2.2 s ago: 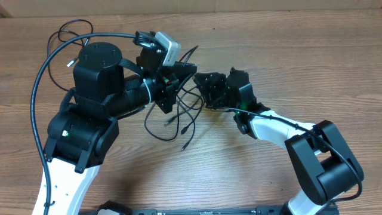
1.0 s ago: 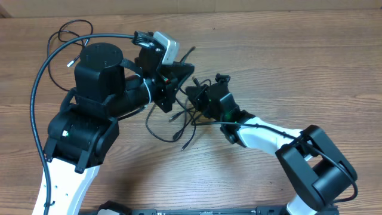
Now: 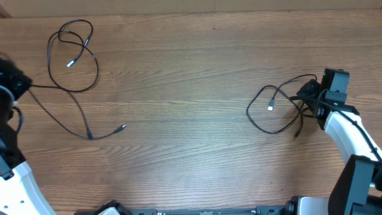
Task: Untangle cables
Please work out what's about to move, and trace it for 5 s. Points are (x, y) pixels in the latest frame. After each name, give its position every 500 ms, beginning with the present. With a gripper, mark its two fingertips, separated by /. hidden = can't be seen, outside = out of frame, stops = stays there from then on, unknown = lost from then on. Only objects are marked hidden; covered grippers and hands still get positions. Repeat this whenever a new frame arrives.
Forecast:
long black cable: (61, 111) hidden hidden (18, 88) (53, 75) (77, 73) (45, 115) (37, 135) (31, 136) stops
robot's left gripper: (8, 64)/(8, 64) outside outside outside (49, 35)/(49, 35) (90, 29)/(90, 29) (20, 94)/(21, 93) (20, 129)/(19, 119) (59, 143)/(61, 115) (104, 119)/(122, 97) (139, 113)/(164, 98)
robot's right gripper: (308, 91)/(309, 91) (295, 93)/(310, 107) (283, 91)/(302, 109) stops

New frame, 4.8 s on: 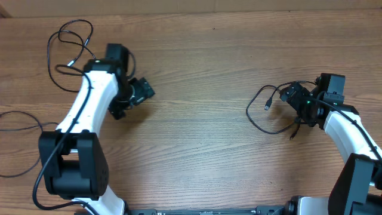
short black USB cable: (281, 107) (281, 107) (280, 107) (276, 107) (260, 105) (245, 104) (251, 109) (262, 120) (258, 123) (258, 134) (258, 134)
robot's left gripper: (128, 114)/(151, 97) (156, 110)/(181, 99) (172, 108)/(199, 100) (177, 103)/(204, 96) (177, 102)/(204, 94) (169, 103)/(196, 96) (175, 106)/(201, 96) (186, 107)/(213, 99) (185, 108)/(212, 99) (188, 109)/(215, 101) (210, 120)/(236, 128)
robot's right gripper: (283, 93)/(301, 110) (283, 93)/(301, 110) (283, 93)/(301, 110) (272, 93)/(289, 110) (256, 102)/(264, 107) (230, 104)/(233, 106) (238, 104)/(256, 120) (244, 109)/(258, 133) (239, 90)/(244, 119) (249, 75)/(256, 100) (293, 75)/(301, 102)

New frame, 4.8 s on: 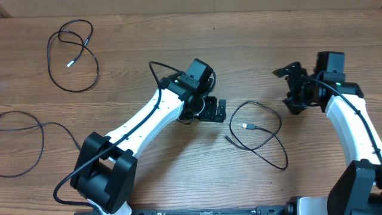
short black USB cable: (258, 134) (258, 134) (258, 134) (258, 134) (258, 134) (258, 134) (263, 135) (202, 112) (142, 105) (135, 100) (137, 100)
robot's left gripper: (199, 116)/(226, 118) (224, 123)/(248, 137) (227, 129)/(247, 142) (231, 139)/(252, 150) (236, 149)/(260, 139) (247, 158)/(264, 143) (250, 146)/(250, 146) (184, 112)/(184, 112) (126, 97)/(126, 97) (129, 92)/(129, 92) (122, 96)/(133, 89)
robot's right gripper: (277, 74)/(286, 100) (300, 78)/(308, 105) stops

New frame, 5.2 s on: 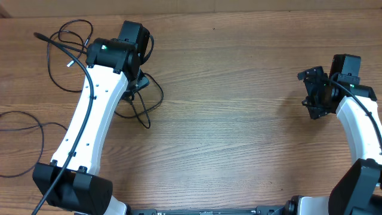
robot's left gripper: (115, 98)/(134, 85) (95, 105)/(120, 87) (64, 165)/(91, 133) (67, 171)/(94, 139) (70, 178)/(95, 147) (81, 158)/(107, 141) (92, 133)/(123, 126) (95, 127)/(127, 123) (98, 127)/(131, 125) stops

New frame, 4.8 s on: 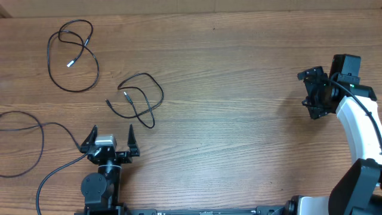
robot's right gripper: (300, 78)/(309, 105) (300, 78)/(309, 105) (300, 78)/(309, 105) (300, 78)/(309, 105) (301, 78)/(309, 105) (311, 67)/(319, 96) (303, 67)/(313, 93) (310, 105)/(324, 119) (292, 112)/(315, 116) (290, 116)/(313, 122) (283, 118)/(314, 120)

